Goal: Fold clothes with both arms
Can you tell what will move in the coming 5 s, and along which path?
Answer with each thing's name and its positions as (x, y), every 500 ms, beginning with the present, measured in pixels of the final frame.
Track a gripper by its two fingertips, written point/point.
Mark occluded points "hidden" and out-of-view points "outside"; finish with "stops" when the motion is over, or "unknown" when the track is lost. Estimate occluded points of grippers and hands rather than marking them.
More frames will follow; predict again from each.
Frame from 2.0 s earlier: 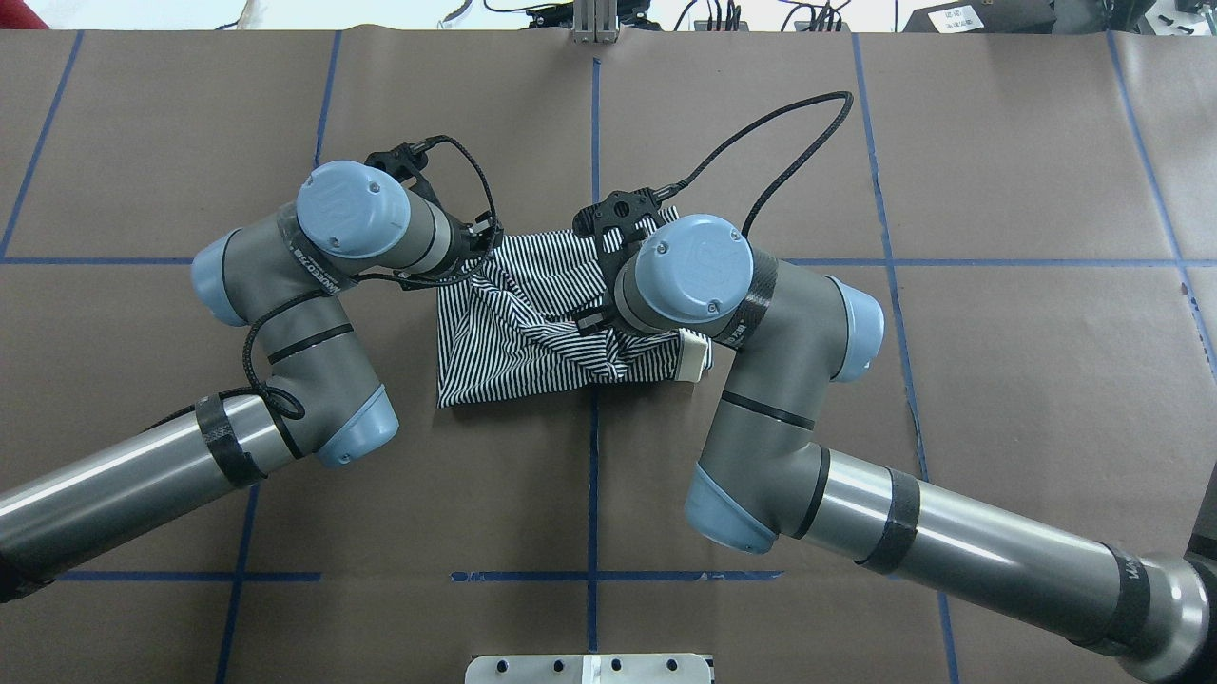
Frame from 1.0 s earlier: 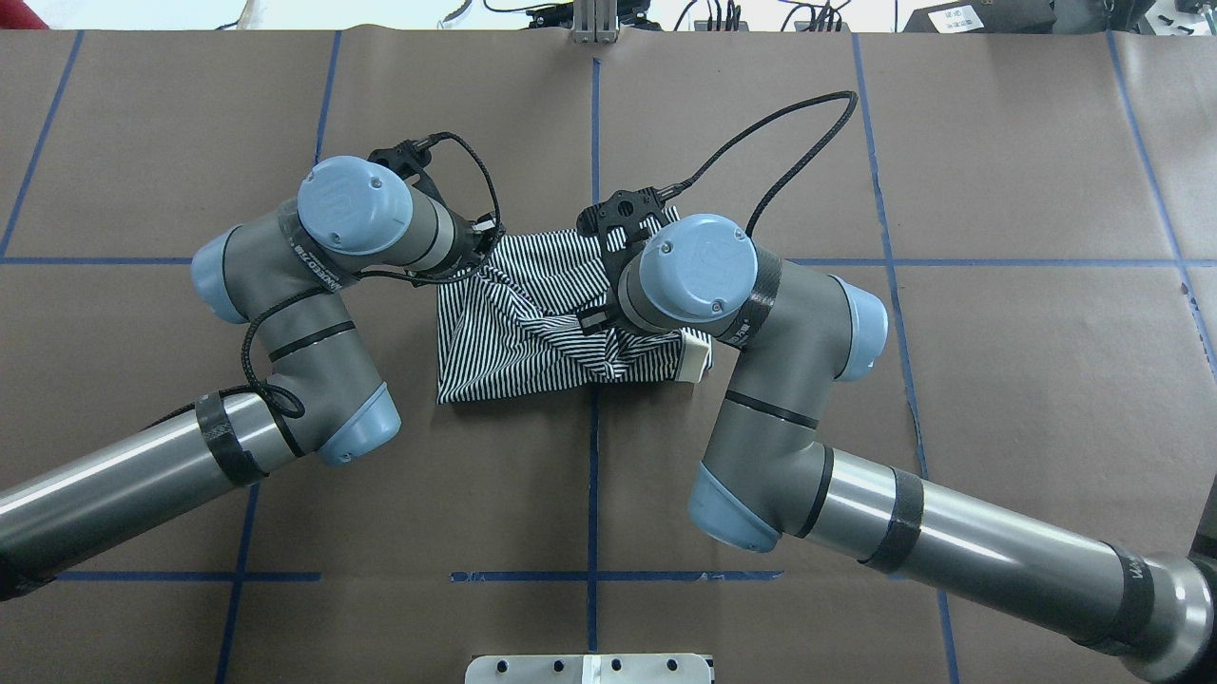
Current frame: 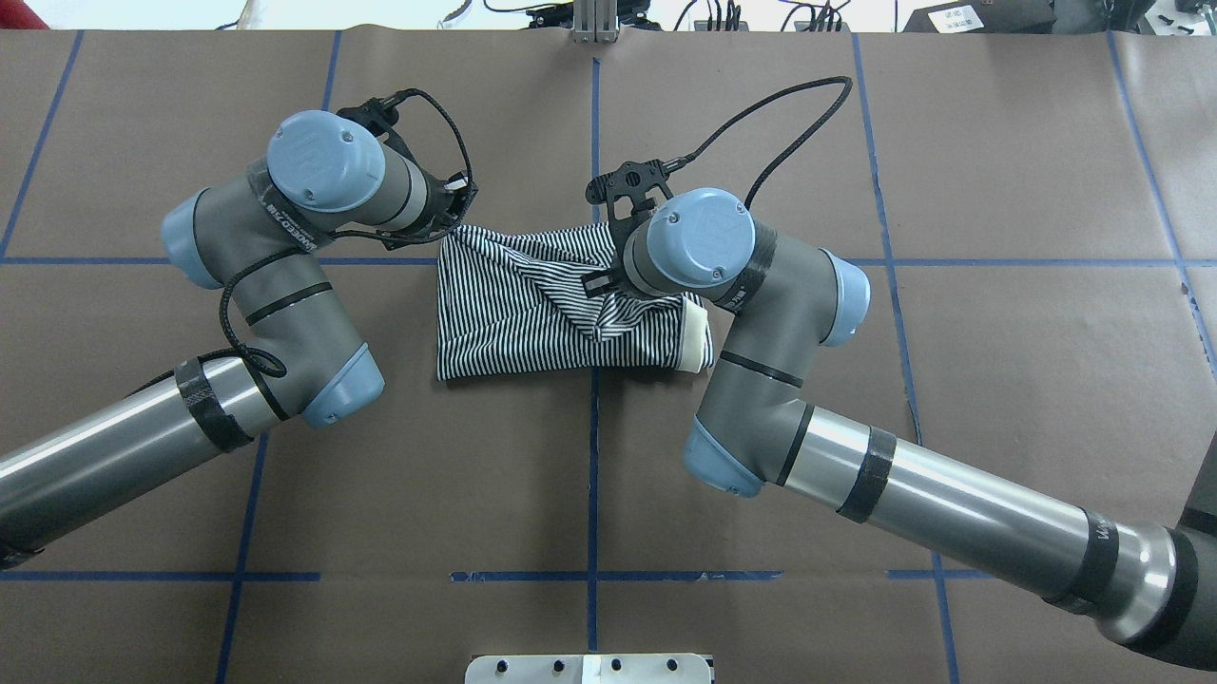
robot's left gripper: (451, 223)/(453, 222) (425, 227)/(467, 200) (397, 217)/(456, 183) (385, 220)/(444, 186) stops
robot's right gripper: (619, 278)/(621, 278) (601, 267)/(650, 251) (590, 281)/(655, 260) (574, 330)/(639, 303) (571, 343)/(634, 315) (581, 339)/(640, 310) (600, 317)/(656, 288) (619, 299)/(676, 269) (591, 313)/(652, 285) (592, 320)/(631, 305) (615, 298)/(623, 295)

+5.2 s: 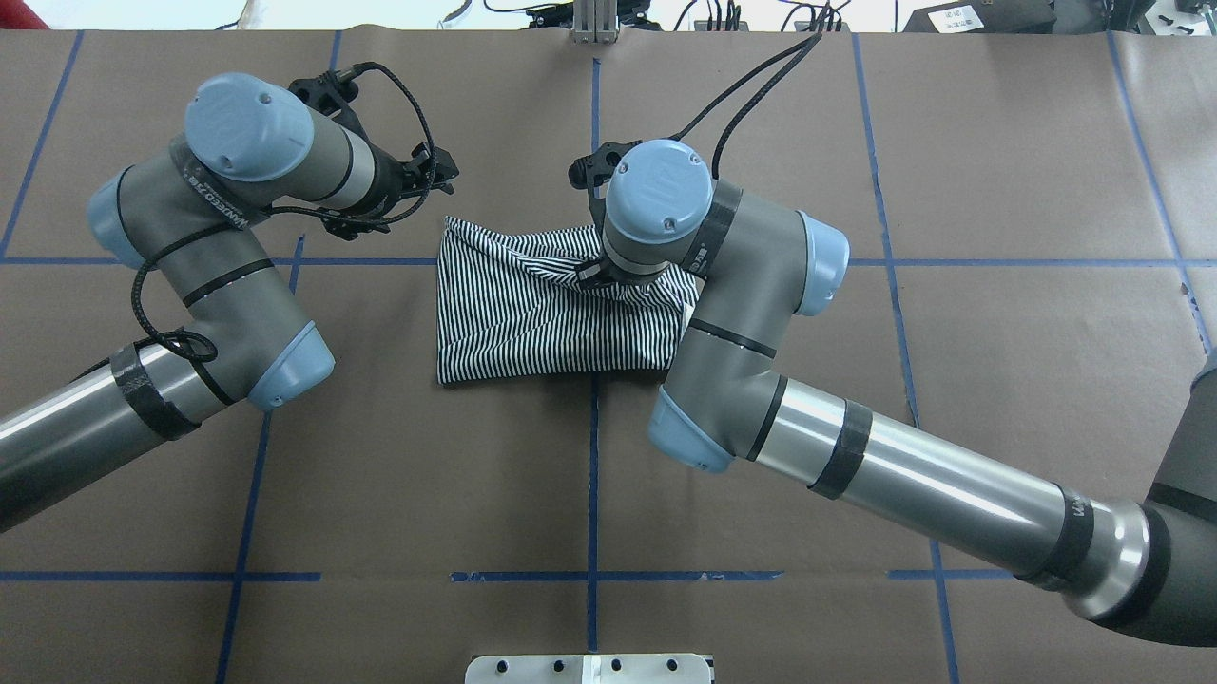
robot's left gripper: (388, 223)/(446, 188) (390, 223)/(449, 188) (392, 222)/(450, 187) (388, 219)/(448, 186) (261, 193)/(337, 177) outside/(61, 145) outside outside outside outside outside
robot's right gripper: (623, 275)/(627, 274) (657, 226)/(659, 225) (654, 218)/(684, 209) (659, 187)/(726, 171) (799, 140)/(869, 123) (1059, 133)/(1126, 107) outside outside outside outside outside

